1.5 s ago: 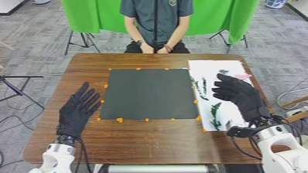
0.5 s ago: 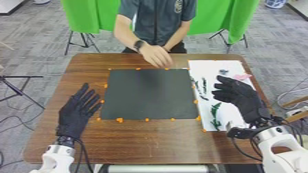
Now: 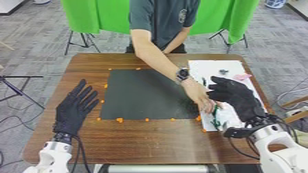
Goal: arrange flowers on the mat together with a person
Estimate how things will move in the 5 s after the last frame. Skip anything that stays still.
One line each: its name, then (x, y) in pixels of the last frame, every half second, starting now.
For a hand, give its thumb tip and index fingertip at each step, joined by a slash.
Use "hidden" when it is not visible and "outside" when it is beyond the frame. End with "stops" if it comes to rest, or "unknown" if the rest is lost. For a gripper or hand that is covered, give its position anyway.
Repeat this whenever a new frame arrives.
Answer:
green leafy stem: (216, 116) (177, 110) (138, 105) (122, 104) stops
left robot hand: (70, 93)/(84, 80) (70, 93)/(84, 80) (70, 94)/(84, 80) (69, 94)/(84, 81) (68, 96)/(83, 83) (65, 97)/(82, 84) (63, 97)/(80, 84) (60, 97)/(78, 84) (61, 97)/(79, 84) (63, 97)/(81, 85) (63, 97)/(82, 85)
right robot hand: (214, 87)/(211, 78) (213, 87)/(210, 77) (212, 87)/(209, 77) (212, 86)/(209, 76) (211, 86)/(208, 76) (211, 89)/(208, 78) (222, 94)/(229, 82) (254, 102)/(281, 86) (253, 110)/(278, 95) (255, 113)/(273, 100) (255, 115)/(269, 106)
human hand on the left: (222, 107)/(213, 111) (183, 100)/(176, 106) (143, 93)/(139, 101) (129, 93)/(124, 101) (138, 51)/(136, 57) (148, 41)/(147, 46) (154, 48)/(152, 53) (154, 49)/(152, 53) (154, 49)/(152, 53) (159, 26)/(162, 32) (160, 18)/(166, 24)

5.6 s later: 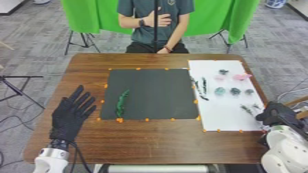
olive branching sprig: (254, 115) (221, 109) (187, 103) (162, 102) (148, 109) (142, 105) stops
left robot hand: (64, 98)/(82, 86) (64, 98)/(81, 86) (64, 98)/(81, 86) (66, 99)/(82, 86) (70, 99)/(85, 86) (73, 97)/(88, 85) (75, 96)/(90, 84) (77, 96)/(92, 85) (75, 98)/(91, 87) (62, 99)/(80, 86) (56, 99)/(74, 86)
right robot hand: (256, 118)/(265, 112) (223, 111)/(230, 105) (191, 104)/(196, 98) (165, 103)/(169, 97) (151, 113)/(154, 106) (144, 108)/(145, 101) (144, 107)/(145, 100) (142, 103)/(146, 95) (142, 89)/(150, 82) (182, 67)/(181, 60) (224, 67)/(225, 58)
human hand on the left: (160, 8)/(170, 15) (161, 11)/(169, 17) (162, 14)/(169, 19) (160, 25)/(163, 29) (154, 49)/(152, 53) (154, 49)/(152, 53) (154, 49)/(152, 53) (154, 49)/(153, 53) (156, 48)/(155, 53) (153, 50)/(151, 54) (152, 51)/(150, 54)

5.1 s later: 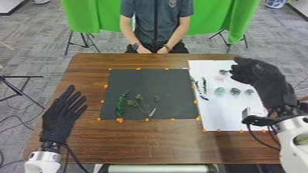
dark green forked sprig: (200, 88) (200, 89) (200, 89) (197, 87) (177, 96) (169, 105) stops
left robot hand: (56, 99)/(73, 86) (59, 99)/(75, 86) (62, 99)/(78, 86) (64, 99)/(80, 86) (65, 98)/(81, 85) (66, 97)/(82, 84) (67, 96)/(82, 84) (68, 97)/(83, 85) stops
right robot hand: (232, 68)/(234, 59) (227, 73)/(229, 63) (223, 77)/(224, 68) (219, 81)/(220, 71) (218, 80)/(220, 71) (217, 81)/(218, 72) (216, 85)/(217, 75) (214, 88)/(215, 78) (213, 90)/(213, 77) (215, 93)/(216, 77) (216, 95)/(217, 80)
human hand on the left: (152, 51)/(150, 54) (168, 65)/(168, 67) (183, 79)/(186, 80) (192, 87)/(197, 89) (171, 97)/(176, 101) (168, 95)/(171, 103) (158, 53)/(157, 61) (152, 41)/(150, 47) (154, 49)/(152, 54) stops

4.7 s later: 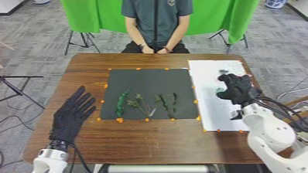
pale turquoise flower: (220, 91) hidden hidden hidden hidden (116, 83) (106, 91) (111, 100) (110, 102) stops
left robot hand: (67, 99)/(83, 86) (68, 99)/(84, 86) (69, 99)/(85, 86) (67, 99)/(83, 86) (60, 99)/(75, 86) (52, 99)/(67, 86) (55, 94)/(70, 81) (59, 93)/(74, 80) (63, 92)/(79, 80) (65, 91)/(81, 80) (64, 91)/(81, 82)
right robot hand: (217, 95)/(218, 78) (215, 95)/(216, 81) (213, 95)/(215, 84) (197, 93)/(198, 84) (159, 89)/(157, 80) (122, 84)/(117, 77) (105, 92)/(99, 84) (109, 101)/(102, 92) (109, 104)/(101, 95) stops

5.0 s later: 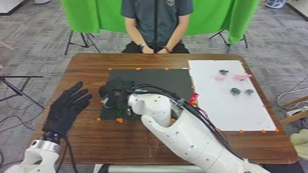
slate blue flower: (235, 91) (235, 91) (235, 91) hidden hidden hidden hidden (144, 79) (133, 83) (125, 86) (125, 86)
left robot hand: (64, 91)/(81, 82) (63, 94)/(78, 84) (61, 98)/(75, 85) (63, 97)/(78, 85) (66, 97)/(80, 84) (66, 96)/(81, 84) (66, 96)/(81, 84) (67, 96)/(82, 84) (68, 97)/(82, 85) (67, 98)/(82, 86) (64, 99)/(80, 87)
right robot hand: (107, 105)/(101, 94) (157, 84)/(152, 75) (207, 62)/(203, 56) (220, 73)/(220, 64) (228, 80)/(232, 70) (224, 79)/(227, 69) (224, 78)/(227, 69) (222, 79)/(225, 69) (219, 81)/(221, 72) (223, 83)/(225, 73) (249, 87)/(253, 73)
human hand on the left: (154, 50)/(152, 54) (154, 50)/(152, 54) (154, 50)/(152, 54) (153, 48)/(152, 53) (164, 49)/(164, 53) (210, 73)/(215, 72) (197, 88)/(202, 85) (148, 71)/(152, 71) (152, 57)/(152, 60) (155, 47)/(152, 52) (154, 50)/(152, 54)

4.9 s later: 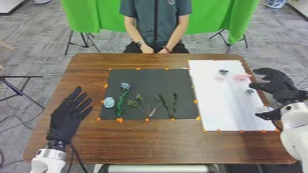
small grey-green flower: (249, 92) (249, 92) (249, 92) (250, 92) (251, 93) hidden hidden hidden (176, 80) (134, 86) (133, 93)
left robot hand: (64, 99)/(80, 87) (64, 100)/(80, 88) (64, 100)/(80, 88) (65, 100)/(80, 88) (67, 100)/(82, 88) (67, 100)/(82, 88) (66, 99)/(81, 87) (66, 100)/(81, 88) (66, 100)/(82, 89) (71, 100)/(86, 89) (72, 100)/(87, 89)
right robot hand: (249, 86)/(253, 71) (247, 91)/(252, 80) (246, 94)/(251, 86) (248, 95)/(253, 87) (246, 93)/(250, 85) (242, 94)/(248, 84) (244, 96)/(249, 86) (222, 91)/(223, 82) (179, 85)/(175, 75) (138, 90)/(132, 80) (135, 96)/(128, 86)

